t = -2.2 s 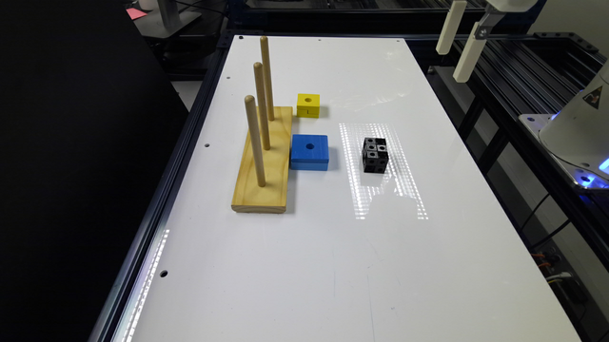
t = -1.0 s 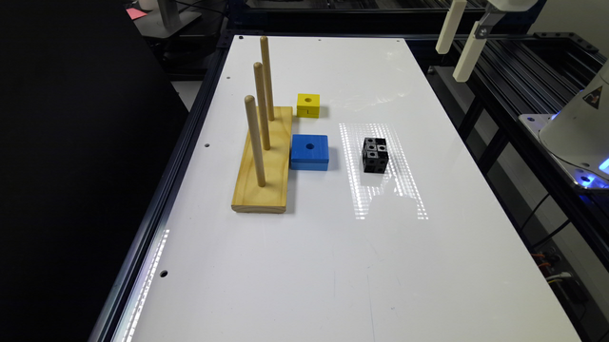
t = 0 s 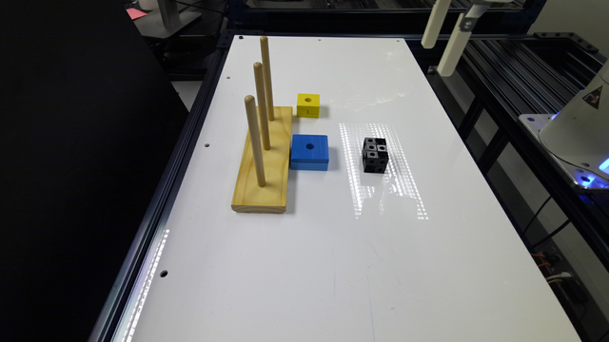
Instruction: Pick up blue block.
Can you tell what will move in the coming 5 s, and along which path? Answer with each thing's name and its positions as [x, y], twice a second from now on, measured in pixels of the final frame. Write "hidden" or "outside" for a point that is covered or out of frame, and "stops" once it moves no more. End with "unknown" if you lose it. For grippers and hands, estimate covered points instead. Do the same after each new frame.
gripper: [431, 53] [399, 56] [385, 58] [370, 56] [359, 61] [356, 62] [348, 63] [345, 65] [343, 78] [338, 98] [328, 108]

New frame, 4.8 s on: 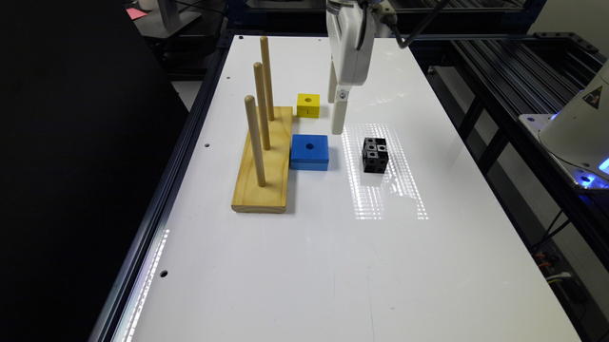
blue block: [309, 152] [309, 152] [309, 152] [309, 152] [309, 152] [309, 152] [309, 152] [310, 153] [310, 152] [309, 147] [310, 128]
gripper: [333, 109] [323, 108] [319, 122] [315, 124] [312, 138] [312, 142] [313, 150] [310, 150] [308, 150] [307, 141] [308, 127]

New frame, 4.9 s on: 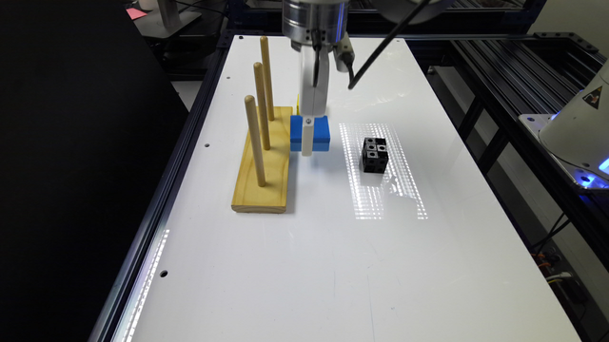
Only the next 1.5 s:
blue block: [309, 134] [313, 105] [315, 92] [317, 84]
gripper: [307, 131] [310, 105] [313, 85] [314, 76]

